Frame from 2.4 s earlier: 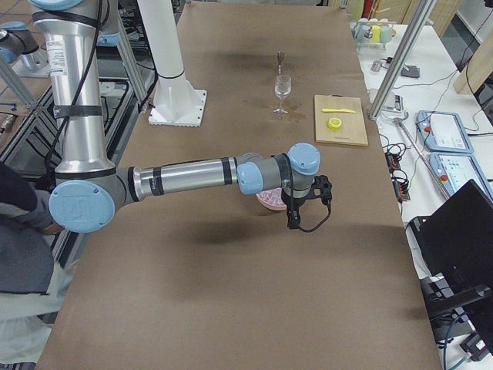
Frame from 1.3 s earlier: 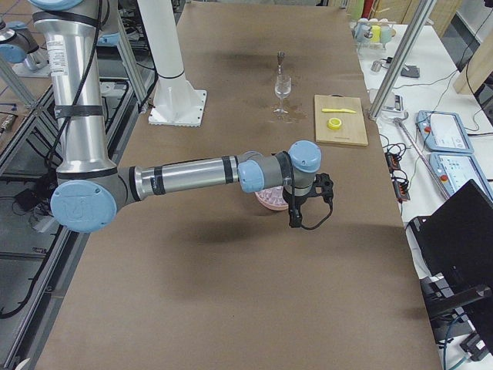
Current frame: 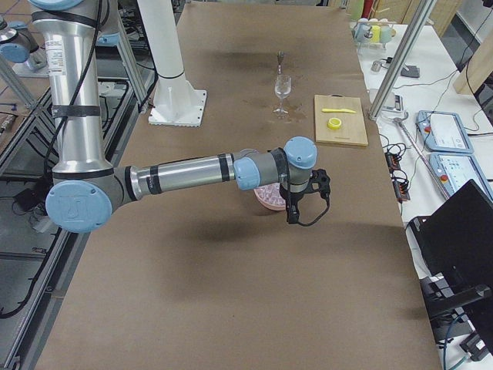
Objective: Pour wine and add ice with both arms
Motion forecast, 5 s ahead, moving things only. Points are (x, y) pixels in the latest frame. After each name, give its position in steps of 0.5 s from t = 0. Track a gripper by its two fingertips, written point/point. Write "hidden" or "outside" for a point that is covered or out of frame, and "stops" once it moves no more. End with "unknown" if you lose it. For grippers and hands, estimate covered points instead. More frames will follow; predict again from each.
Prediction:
robot's left gripper: outside/(276, 3) outside/(277, 3) outside/(277, 3) (284, 11)/(279, 15) (287, 32)/(281, 35) (288, 38)/(281, 40) (285, 39)/(277, 42) (277, 42)/(268, 46) (271, 54)/(262, 59) (273, 62)/(265, 68) (275, 56)/(268, 62)

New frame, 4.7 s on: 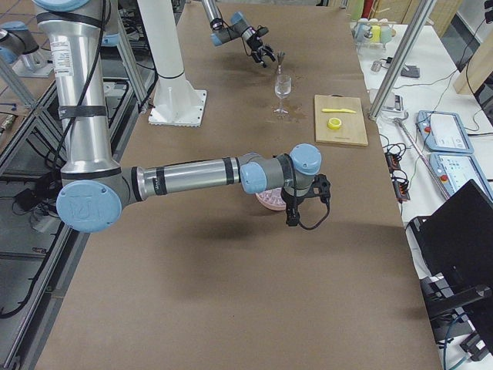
robot's left gripper: (274, 62)/(266, 68) (276, 53)/(269, 61) (278, 53)/(272, 60) (280, 57)/(274, 65) (280, 61)/(275, 69) (281, 61)/(275, 69) (281, 61)/(275, 69) (283, 60)/(278, 68) (285, 61)/(280, 69) (286, 64)/(283, 69) (288, 65)/(286, 67)

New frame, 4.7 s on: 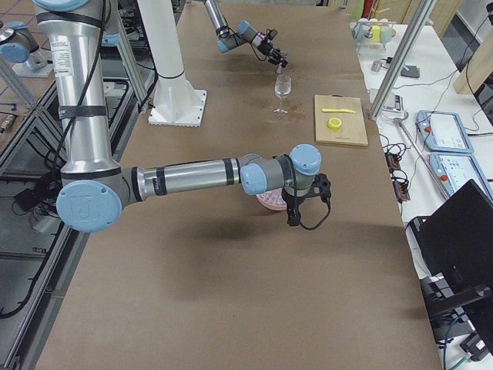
steel jigger: (281, 62) (284, 62) (287, 61) (289, 61) (292, 60) (296, 56) (297, 54) (297, 53) (295, 55) (293, 58) (291, 60)
robot's left gripper: (286, 65)/(285, 67) (289, 64)/(288, 66) (294, 63)/(292, 65) (294, 66)/(292, 67) (299, 65)/(297, 67) (303, 59)/(300, 62) (307, 56)/(304, 61) (307, 58)/(304, 63) (307, 59)/(304, 63) (302, 63)/(298, 68) (300, 64)/(296, 68)

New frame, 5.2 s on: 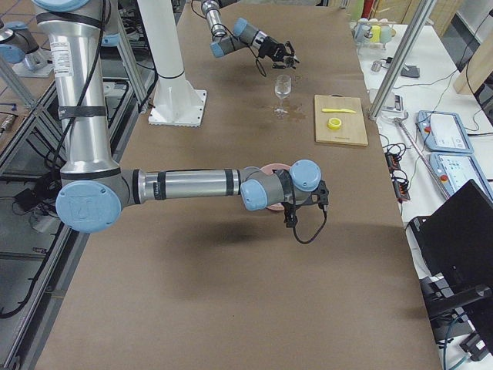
steel jigger: (290, 60) (290, 62) (290, 61) (290, 57) (291, 53) (292, 48) (294, 42) (298, 36) (302, 33) (301, 36) (301, 38)
robot's left gripper: (298, 65)/(295, 70) (298, 65)/(295, 70) (298, 65)/(296, 70) (299, 65)/(296, 69) (299, 63)/(296, 67) (299, 51)/(296, 56) (299, 46)/(296, 51) (306, 33)/(306, 36) (306, 36)/(307, 39) (306, 39)/(307, 41) (306, 41)/(306, 43)
robot's right gripper: (284, 198)/(287, 221) (284, 198)/(287, 221) (284, 197)/(287, 221) (285, 195)/(287, 219) (286, 194)/(289, 218) (290, 190)/(294, 214) (292, 187)/(295, 211) (297, 181)/(300, 204) (296, 166)/(299, 188) (290, 155)/(294, 177) (283, 150)/(288, 171)

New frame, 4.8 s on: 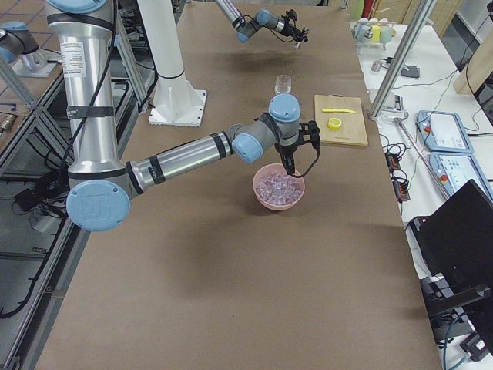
robot's left gripper: (305, 40)/(306, 42) (305, 41)/(306, 43) (305, 42)/(305, 45) (304, 42)/(305, 45) (304, 41)/(305, 46) (299, 39)/(301, 46) (284, 38)/(285, 44) (269, 32)/(269, 36) (267, 21)/(268, 25) (268, 17)/(269, 22) (270, 17)/(271, 22)
robot's right gripper: (286, 151)/(290, 172) (281, 149)/(285, 170) (280, 149)/(284, 170) (281, 149)/(285, 169) (281, 148)/(284, 169) (281, 148)/(284, 169) (280, 147)/(284, 168) (281, 146)/(284, 167) (276, 155)/(279, 174) (275, 171)/(277, 188) (279, 173)/(282, 189)

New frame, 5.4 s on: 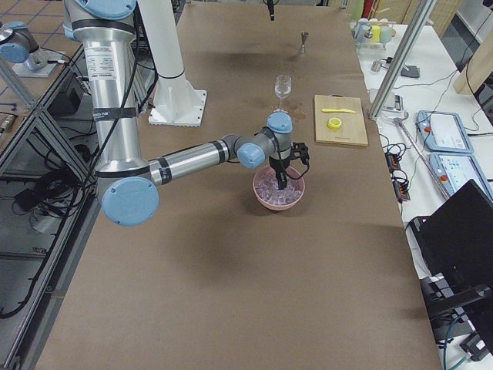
clear ice cube: (281, 187) (285, 175) (288, 163) (290, 129) (291, 95) (290, 78) (286, 77) hidden hidden hidden (283, 91)
robot's left gripper: (271, 17)/(272, 22) (272, 18)/(273, 22) (273, 18)/(275, 22) (273, 19)/(275, 23) (274, 20)/(276, 24) (276, 20)/(278, 25) (276, 21)/(278, 25) (276, 21)/(278, 26) (278, 21)/(279, 26) (280, 23)/(282, 27) (281, 23)/(283, 28)
robot's right gripper: (278, 179)/(281, 190) (279, 183)/(280, 188) (289, 158)/(290, 163) (292, 107)/(292, 111) (294, 80)/(293, 84) (293, 71)/(292, 75) (287, 73)/(287, 77) (288, 71)/(286, 81) (296, 81)/(294, 98) (310, 140)/(313, 160) (310, 202)/(317, 226)

